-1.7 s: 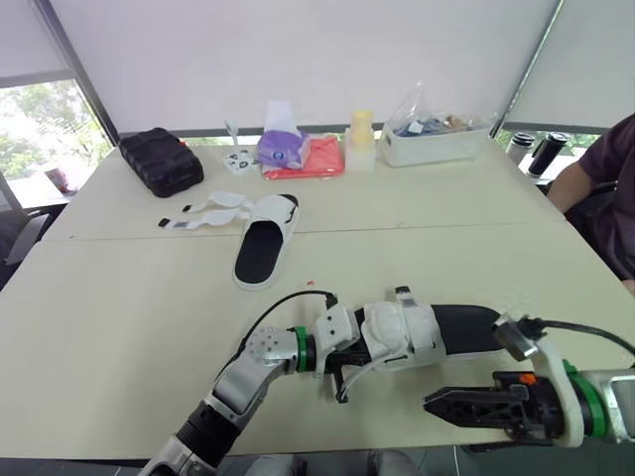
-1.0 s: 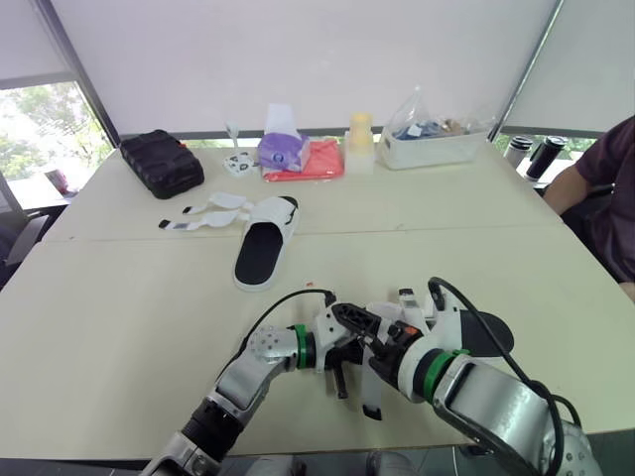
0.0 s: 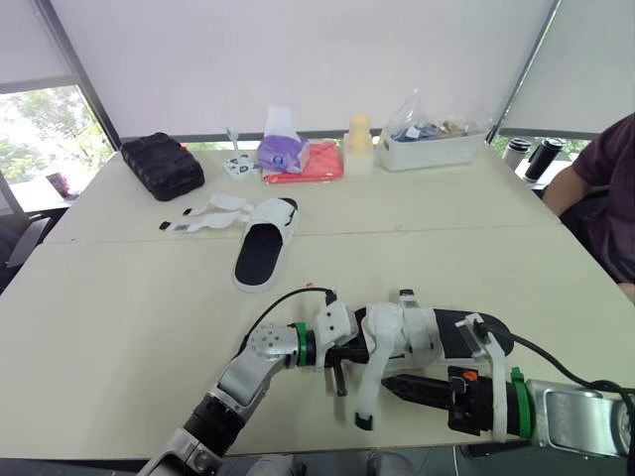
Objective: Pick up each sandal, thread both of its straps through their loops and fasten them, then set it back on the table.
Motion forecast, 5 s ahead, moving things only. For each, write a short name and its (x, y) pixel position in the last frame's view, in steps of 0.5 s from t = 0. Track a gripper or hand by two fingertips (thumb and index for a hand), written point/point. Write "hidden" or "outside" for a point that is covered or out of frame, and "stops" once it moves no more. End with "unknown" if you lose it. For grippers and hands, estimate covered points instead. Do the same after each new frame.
right gripper: (383, 379)/(382, 384) (383, 392)/(382, 397) (372, 389)/(372, 393) (372, 357)/(372, 361) (387, 320)/(387, 324) (384, 314)/(384, 318) (382, 313)/(382, 317) (384, 319)/(384, 323) (384, 329)/(384, 333) (393, 349)/(392, 361) (427, 339)/(418, 378)

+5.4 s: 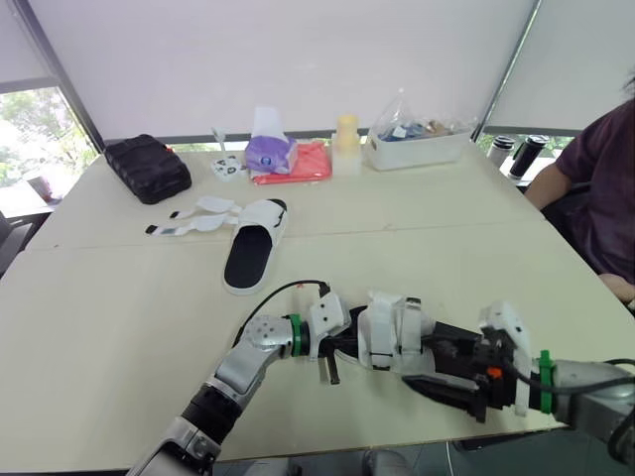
white sandal with black insole: (422, 345) (423, 346) (423, 345) (422, 342) (425, 342) (424, 338) (421, 330) (421, 328) (422, 331) (425, 332) (427, 333)
right gripper: (421, 340)/(401, 378) (411, 358)/(394, 397) (400, 371)/(384, 410) (383, 367)/(369, 396) (385, 374)/(380, 382) (392, 373)/(372, 393) (382, 364)/(372, 376) (381, 379)/(379, 384) (388, 409)/(386, 415) (391, 369)/(387, 382) (395, 312)/(385, 332)

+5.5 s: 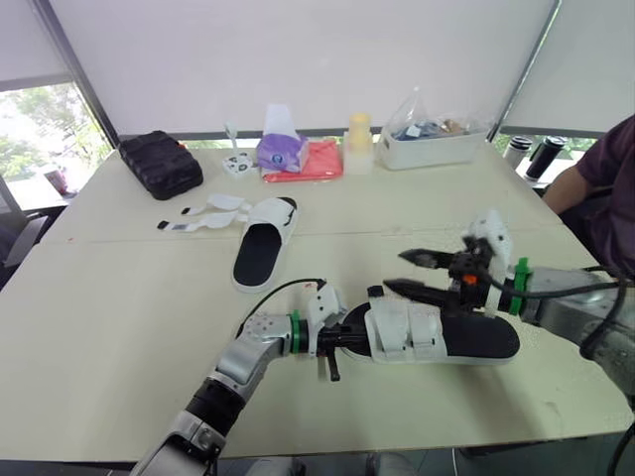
white sandal with black insole: (430, 334) (429, 333) (429, 332) (429, 331) (429, 332) (427, 332) (422, 330) (419, 331) (418, 328) (432, 297) (477, 236)
white sandal with black insole: (265, 244) (265, 244) (265, 244) (265, 244) (265, 244) (264, 244) (257, 244) (255, 242) (255, 242) (254, 242) (238, 245)
left gripper: (384, 334)/(384, 340) (384, 334)/(384, 340) (384, 333)/(384, 339) (384, 333)/(384, 339) (385, 333)/(385, 339) (382, 330)/(382, 336) (359, 309)/(359, 314) (314, 280)/(314, 284) (313, 300)/(313, 304) (318, 293)/(318, 297) (321, 281)/(321, 285)
right gripper: (398, 255)/(383, 283) (388, 262)/(379, 282) (379, 269)/(374, 281) (373, 275)/(372, 282) (385, 279)/(378, 291) (408, 283)/(395, 297) (453, 291)/(440, 300) (424, 323)/(420, 329) (391, 321)/(393, 326) (405, 280)/(406, 286) (463, 198)/(460, 204)
person's hand: outside outside outside outside outside (610, 250)/(603, 259) (629, 252)/(623, 264) outside outside outside (610, 237)/(610, 257)

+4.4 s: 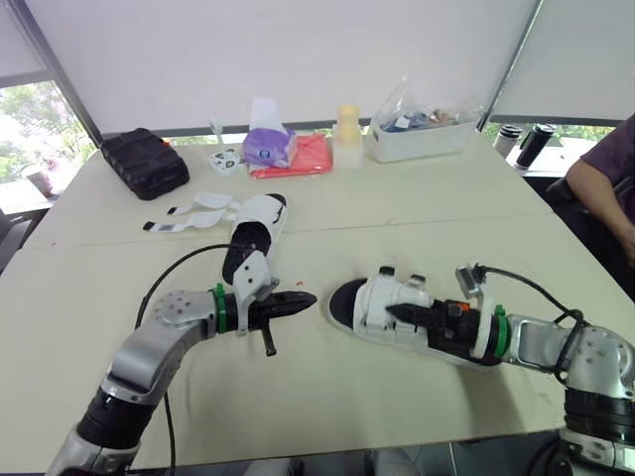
white sandal with black insole: (415, 319) (480, 233) (475, 239) (476, 241) stops
white sandal with black insole: (255, 242) (244, 243) (233, 246) (233, 246) (234, 246) stops
left gripper: (316, 297)/(316, 300) (322, 282)/(322, 286) (320, 281)/(320, 284) (319, 282)/(319, 286) (312, 280)/(312, 284) (286, 255)/(288, 258) (250, 222)/(258, 230) (230, 210)/(250, 231) (210, 199)/(241, 233) (226, 200)/(246, 226) (241, 201)/(250, 218)
right gripper: (386, 307)/(388, 313) (463, 197)/(461, 203) (460, 203)/(467, 213) (455, 213)/(477, 224) (439, 230)/(472, 232) (419, 223)/(428, 232) (415, 211)/(375, 230) (411, 212)/(371, 231) (407, 213)/(367, 233) (408, 216)/(368, 234) (409, 218)/(370, 236)

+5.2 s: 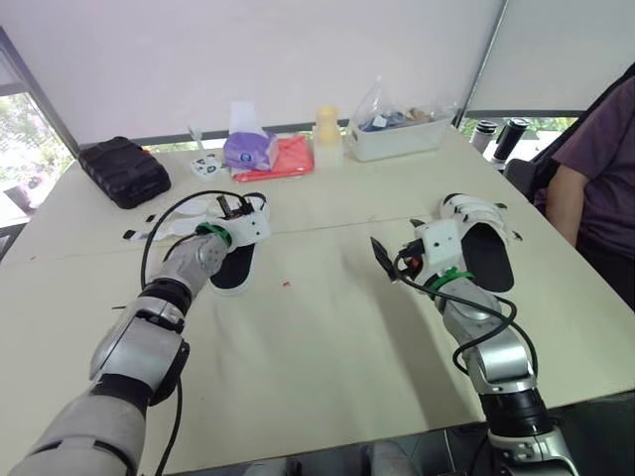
white sandal with black insole: (239, 244) (240, 243) (271, 238) (289, 281) (299, 306) (303, 311) (304, 307) (302, 300) stops
left gripper: (247, 201)/(252, 215) (249, 203)/(253, 211) (291, 202)/(290, 209) (312, 265)/(310, 272) (323, 299)/(320, 305) (330, 303)/(327, 309) (331, 296)/(329, 302) (330, 288)/(327, 294) (324, 279)/(320, 293) (302, 266)/(298, 293) (251, 219)/(264, 252)
right gripper: (410, 219)/(370, 236) (412, 218)/(372, 235) (429, 226)/(391, 249) (429, 245)/(394, 269) (424, 258)/(393, 284) (418, 263)/(389, 289) (415, 263)/(385, 289) (413, 261)/(382, 287) (409, 262)/(379, 288) (401, 267)/(379, 289) (388, 274)/(380, 284)

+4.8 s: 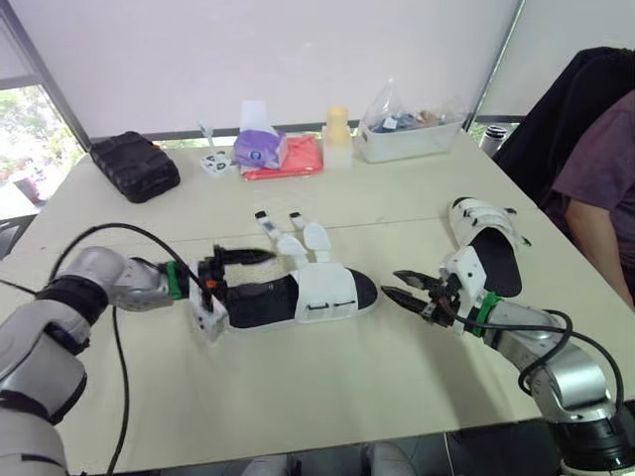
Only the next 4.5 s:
white sandal with black insole: (488, 246) (475, 241) (474, 241) (473, 240) (472, 240) (468, 240) stops
white sandal with black insole: (302, 297) (292, 300) (289, 302) (286, 304) (284, 305) (279, 305) stops
left gripper: (277, 255)/(275, 290) (211, 166)/(248, 195) (212, 196)/(246, 219) (213, 227)/(243, 243) (214, 258)/(241, 267) (254, 259)/(261, 263) (272, 239)/(275, 242) (273, 220)/(276, 224) (267, 207)/(270, 210) (281, 234)/(282, 238)
right gripper: (393, 273)/(381, 288) (381, 275)/(379, 279) (363, 286)/(362, 291) (345, 298)/(344, 303) (326, 309)/(326, 315) (320, 305)/(320, 310) stops

